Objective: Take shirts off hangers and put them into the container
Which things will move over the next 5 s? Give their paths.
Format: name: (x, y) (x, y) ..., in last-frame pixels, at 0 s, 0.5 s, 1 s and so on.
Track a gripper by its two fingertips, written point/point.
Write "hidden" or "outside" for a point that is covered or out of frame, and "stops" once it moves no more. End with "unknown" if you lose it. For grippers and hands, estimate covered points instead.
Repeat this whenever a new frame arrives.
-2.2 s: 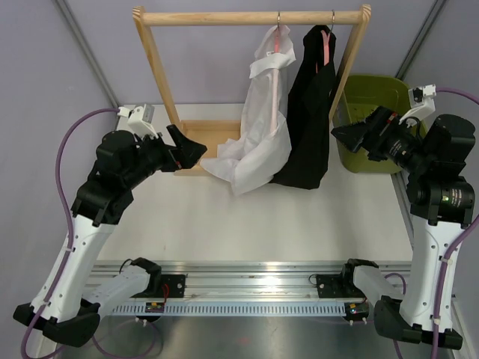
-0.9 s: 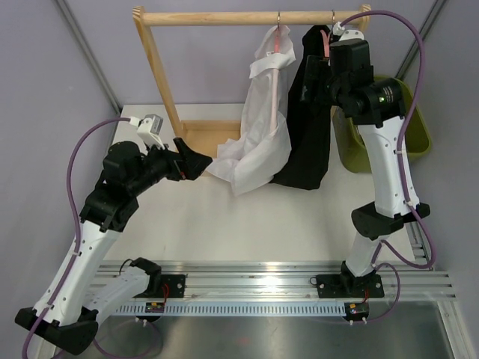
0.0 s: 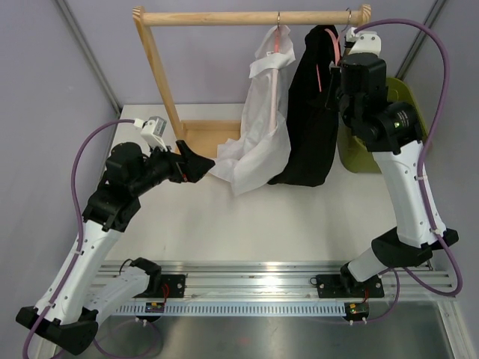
black shirt: (311, 114) (311, 116) (318, 112) (326, 127) (334, 164) (334, 182) (315, 201) stops
white shirt: (260, 126) (260, 126) (260, 126) (260, 126) (259, 126) (260, 120) (263, 104) (260, 103) stops
pink hanger: (331, 63) (322, 61) (335, 63) (345, 87) (350, 131) (338, 146) (296, 166) (288, 162) stops
pink hanger: (275, 75) (275, 75) (275, 75) (275, 75) (274, 75) (270, 73) (262, 69) stops
robot's left gripper: (193, 160)/(214, 161) (193, 161)/(213, 163) (192, 163)/(213, 165) (193, 162)/(214, 164) (194, 155)/(213, 159) (212, 146)/(224, 157) (258, 159)/(266, 179) (276, 154)/(295, 175) (283, 150)/(315, 169) (274, 140)/(310, 154) (292, 137)/(295, 138)
robot's right gripper: (336, 90)/(337, 90) (333, 92)/(335, 92) (336, 86)/(339, 86) (361, 119)/(364, 119) (390, 170)/(393, 170) (366, 190)/(368, 189) (338, 200)/(339, 199) (328, 192)/(329, 191) stops

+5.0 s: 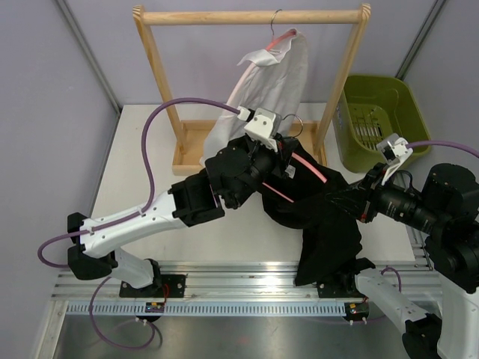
black shirt: (314, 200) (302, 202) (296, 192) (289, 177) (290, 174) (295, 170) (295, 165) (284, 170) (282, 175) (281, 181) (284, 182)
white shirt: (258, 103) (258, 103) (257, 103) (249, 101) (246, 100) (245, 100) (241, 98) (241, 97) (243, 100) (244, 104) (245, 104)
pink hanger: (287, 161) (278, 156) (267, 132) (255, 113) (246, 105) (236, 105) (224, 113) (221, 115) (237, 116) (253, 118) (261, 115)
pink hanger: (259, 67) (259, 67) (256, 65) (250, 61) (247, 60) (245, 59) (242, 58) (241, 58) (243, 60) (244, 61) (246, 62)
robot's left gripper: (295, 139)/(295, 139) (293, 137)/(293, 137) (280, 110)/(280, 110) (269, 89)/(270, 89) (264, 76)/(264, 76) (234, 78)/(234, 79) (214, 79)/(214, 79) (207, 71)/(208, 71) (235, 65)/(236, 65) (247, 77)/(247, 77) (265, 80)/(266, 80)
robot's right gripper: (328, 192)/(330, 191) (324, 193)/(347, 178) (323, 195)/(347, 181) (318, 198)/(340, 185) (322, 202)/(322, 202) (361, 190)/(361, 190) (375, 179)/(375, 179) (333, 210)/(333, 210) (320, 215)/(341, 203) (319, 196)/(341, 185) (309, 189)/(326, 179)

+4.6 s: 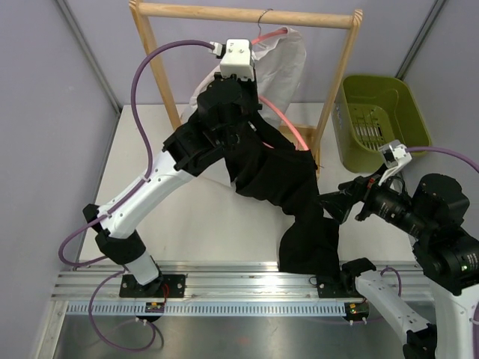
black shirt: (281, 182) (285, 182) (289, 183) (290, 191) (291, 200) (292, 210) stops
pink hanger: (255, 118) (262, 114) (269, 110) (269, 126) (268, 148) (266, 170) (280, 177) (299, 179) (318, 181) (324, 162) (325, 135)
robot's left gripper: (249, 76)/(249, 77) (266, 80)/(266, 80) (256, 71)/(256, 71) (251, 71)/(251, 71) (279, 131)/(279, 131) (269, 122)/(270, 123) (312, 151)/(312, 151) (325, 146)/(325, 146) (331, 144)/(331, 144) (298, 125)/(330, 146) (196, 134)/(231, 144)
robot's right gripper: (317, 195)/(338, 184) (309, 188)/(326, 179) (329, 195)/(329, 195) (328, 197)/(328, 197) (322, 193)/(322, 193) (321, 185)/(348, 183) (339, 172)/(367, 164) (321, 179)/(345, 176) (329, 180)/(329, 180) (330, 180)/(331, 180) (328, 146)/(329, 146)

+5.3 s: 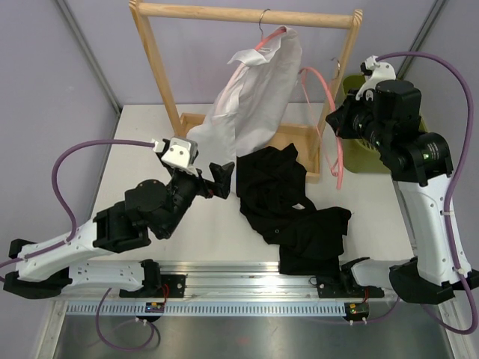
pink hanger: (326, 117) (319, 91) (323, 76) (322, 64) (311, 69) stops
robot's left gripper: (198, 152)/(232, 162) (188, 162)/(221, 170) (189, 164)/(221, 172) (188, 166)/(220, 173) (183, 169)/(214, 175) (184, 169)/(214, 175) (186, 172)/(217, 179) (187, 174)/(218, 181) (181, 178)/(210, 183) stops
robot's right gripper: (331, 118)/(332, 118) (314, 90)/(314, 90) (326, 71)/(327, 71) (322, 58)/(323, 58) (313, 66)/(314, 66) (304, 77)/(338, 79) (317, 166)/(346, 170) (277, 213)/(303, 211) (256, 202)/(281, 198) (270, 199)/(271, 199) (312, 202)/(312, 202)

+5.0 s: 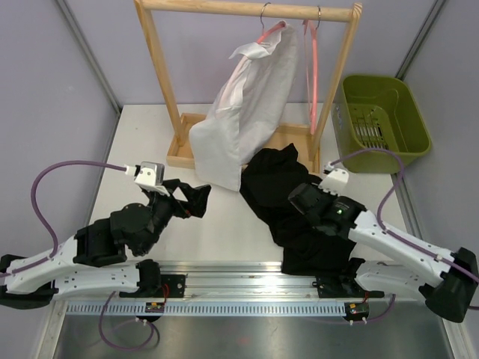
black shirt: (298, 211) (320, 195) (370, 139) (380, 93) (395, 85) (391, 100) (380, 119) (377, 134) stops
pink hanger: (312, 69) (307, 70) (310, 69) (306, 70) (304, 70) (303, 69) stops
robot's left gripper: (180, 180)/(209, 185) (189, 179)/(219, 186) (187, 175)/(217, 183) (187, 173)/(217, 182) (188, 165)/(219, 175) (195, 161)/(226, 169) (197, 165)/(226, 173) (197, 167)/(225, 175) (196, 171)/(222, 179) (203, 177)/(229, 186) (201, 176)/(226, 185)
robot's right gripper: (317, 202)/(317, 202) (352, 148)/(352, 148) (412, 61)/(412, 61) outside outside outside (404, 52)/(404, 52) (373, 111)/(384, 120) (380, 66)/(407, 82) (324, 157)/(348, 165) (312, 156)/(334, 158)

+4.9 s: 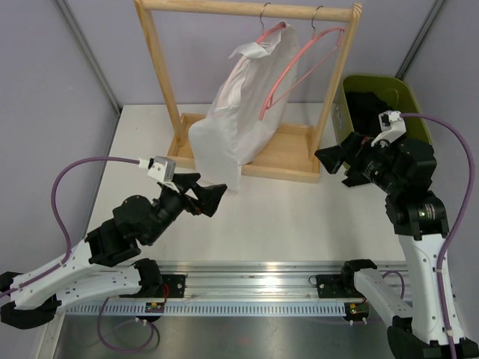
white shirt: (245, 107) (245, 107) (245, 107) (245, 107) (245, 107) (246, 108) (247, 108) (251, 108) (261, 111) (261, 111) (267, 116)
pink hanger: (302, 66) (303, 67) (303, 67) (303, 68) (303, 69) (303, 70) (304, 70) (305, 70) (313, 70) (313, 68) (315, 76)
pink hanger: (252, 62) (252, 62) (252, 62) (252, 62) (253, 62) (255, 64) (256, 64) (260, 65) (274, 66) (262, 67) (272, 78)
robot's left gripper: (201, 175)/(226, 185) (199, 177)/(224, 187) (180, 147)/(208, 156) (202, 107)/(202, 107) (204, 88)/(204, 88) (231, 111)/(231, 111) (231, 117)/(231, 117) (225, 126)/(225, 126) (195, 144)/(195, 144) (191, 151)/(191, 151) (193, 154)/(193, 154)
robot's right gripper: (317, 152)/(339, 154) (271, 144)/(288, 136) (224, 128)/(248, 117) (246, 112)/(272, 101) (248, 106)/(277, 95) (226, 89)/(258, 83) (238, 85)/(260, 83) (260, 83)/(262, 83) (278, 75)/(281, 75) (262, 82)/(264, 81) (282, 87)/(285, 86)

